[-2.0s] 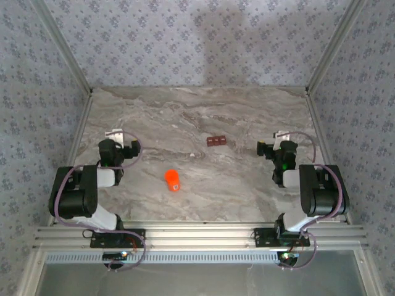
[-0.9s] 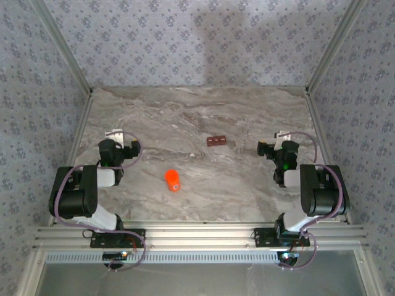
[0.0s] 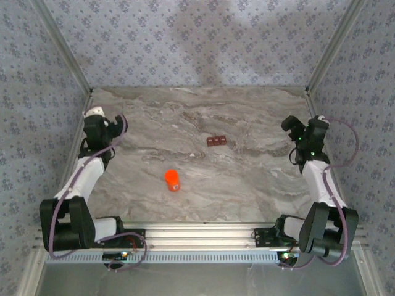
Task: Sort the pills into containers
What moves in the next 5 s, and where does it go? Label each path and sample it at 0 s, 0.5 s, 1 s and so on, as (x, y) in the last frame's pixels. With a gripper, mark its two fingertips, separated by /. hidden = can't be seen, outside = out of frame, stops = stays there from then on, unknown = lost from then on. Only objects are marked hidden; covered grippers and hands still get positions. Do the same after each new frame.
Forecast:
brown pill organizer: (217, 141) (217, 141) (217, 141) (212, 143) (208, 146) (203, 148) (201, 150) (201, 149) hidden hidden (202, 136)
robot's left gripper: (98, 125)/(119, 118) (116, 140)/(132, 127) (133, 140)/(148, 127) (138, 137)/(153, 125) (138, 137)/(154, 124) (141, 136)/(156, 123) (147, 132)/(161, 119) (147, 132)/(162, 119) (148, 133)/(162, 119) (174, 129)/(185, 113) (191, 127)/(198, 110)
robot's right gripper: (289, 120)/(304, 135) (233, 142)/(253, 148) (216, 128)/(236, 132) (210, 127)/(226, 133) (198, 142)/(214, 148) (203, 142)/(220, 140) (199, 154)/(213, 148) (198, 157)/(210, 151) (200, 157)/(206, 154) (201, 147)/(207, 144) (200, 144)/(206, 141)

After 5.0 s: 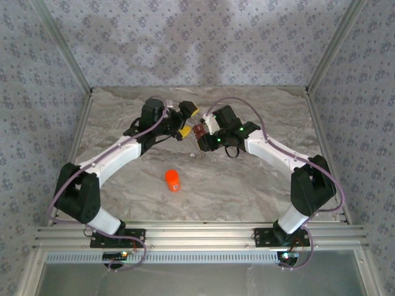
brown pill organizer: (202, 136) (203, 135) (205, 135) (205, 134) (204, 138) (215, 144) (216, 144) (214, 142) (214, 142) (213, 144) (204, 149)
robot's left gripper: (191, 127)/(198, 110) (195, 128)/(201, 110) (197, 128)/(204, 110) (200, 126)/(205, 107) (196, 114)/(199, 94) (167, 123)/(174, 105) (165, 124)/(174, 107) (160, 124)/(169, 107) (163, 126)/(172, 109) (165, 127)/(175, 110) (165, 127)/(175, 111)
robot's right gripper: (200, 144)/(206, 141) (201, 144)/(207, 141) (202, 144)/(208, 141) (202, 144)/(209, 141) (201, 147)/(207, 145) (218, 151)/(224, 152) (208, 150)/(221, 152) (189, 142)/(202, 143) (210, 126)/(223, 129) (208, 137)/(219, 140) (196, 152)/(210, 152)

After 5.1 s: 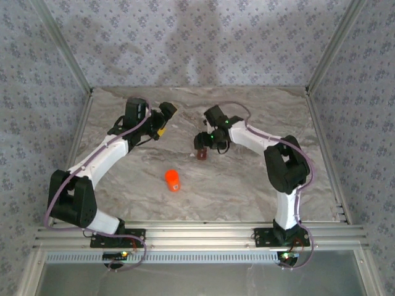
brown pill organizer: (202, 150) (202, 150) (202, 150) (202, 150) hidden hidden hidden (198, 136) (197, 136) (195, 136) (194, 138)
robot's left gripper: (166, 128)/(176, 111) (162, 127)/(172, 110) (161, 129)/(171, 112) (160, 129)/(169, 112) (159, 129)/(169, 112) (159, 129)/(169, 112) (166, 130)/(173, 112) (188, 132)/(192, 113) (189, 133)/(193, 114) (187, 134)/(192, 115) (188, 128)/(192, 109)
robot's right gripper: (198, 147)/(212, 147) (196, 142)/(210, 140) (200, 143)/(209, 140) (200, 148)/(216, 145) (193, 155)/(208, 152) (197, 156)/(207, 155) (203, 152)/(210, 151) (197, 144)/(203, 141) (194, 145)/(200, 142) stops

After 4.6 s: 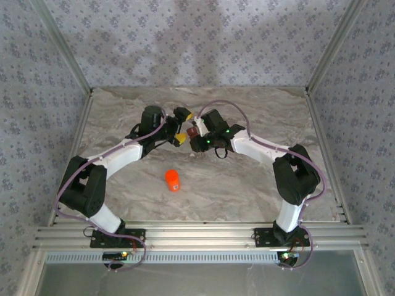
brown pill organizer: (195, 136) (194, 138) (195, 142) (197, 148) (200, 153) (199, 157) (201, 155) stops
robot's left gripper: (187, 134)/(192, 115) (188, 128)/(193, 109) (194, 127)/(199, 109) (197, 130)/(203, 112) (180, 121)/(184, 102) (175, 124)/(180, 105) (173, 124)/(179, 105) (168, 125)/(181, 111) (170, 127)/(186, 118) (198, 140)/(212, 128) (200, 150)/(213, 135)
robot's right gripper: (193, 145)/(199, 142) (191, 146)/(198, 143) (191, 149)/(197, 146) (195, 156)/(201, 154) (199, 162)/(204, 159) (198, 168)/(209, 158) (209, 162)/(222, 154) (213, 152)/(225, 149) (209, 151)/(211, 151) stops

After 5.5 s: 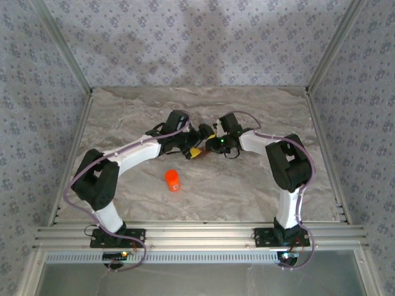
robot's left gripper: (200, 151)/(213, 136) (195, 150)/(207, 135) (191, 147)/(204, 132) (190, 154)/(204, 140) (195, 152)/(209, 138) (190, 147)/(203, 133) (191, 140)/(203, 126) (192, 136)/(204, 121) (167, 113)/(177, 97) (125, 155)/(131, 136) (126, 157)/(131, 138)
robot's right gripper: (206, 149)/(208, 149) (206, 149)/(208, 149) (206, 149)/(208, 149) (206, 149)/(207, 149) (206, 148)/(207, 149) (204, 148)/(206, 149) (204, 148)/(205, 148) (203, 147)/(205, 148) (198, 139)/(210, 140) (170, 170)/(186, 160) (166, 179)/(181, 167)

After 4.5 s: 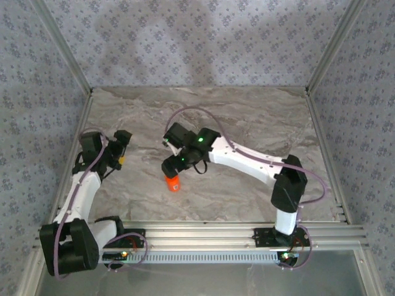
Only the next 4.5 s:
orange pill bottle: (173, 180) (172, 181) (172, 181) (172, 181) (186, 164) (217, 123) (213, 127) (209, 130) stops
robot's left gripper: (125, 156)/(131, 136) (126, 157)/(131, 138) (127, 157)/(133, 139) (127, 157)/(133, 139) (138, 141)/(151, 127) (172, 125)/(187, 132) (200, 126)/(209, 142) (204, 127)/(211, 142) (205, 128)/(211, 140) (203, 124)/(210, 136)
robot's right gripper: (170, 171)/(186, 160) (166, 179)/(181, 167) (166, 183)/(181, 171) (167, 184)/(178, 175) (181, 171)/(191, 165) (217, 119)/(227, 119) (213, 118)/(222, 119) (208, 125)/(217, 126) stops

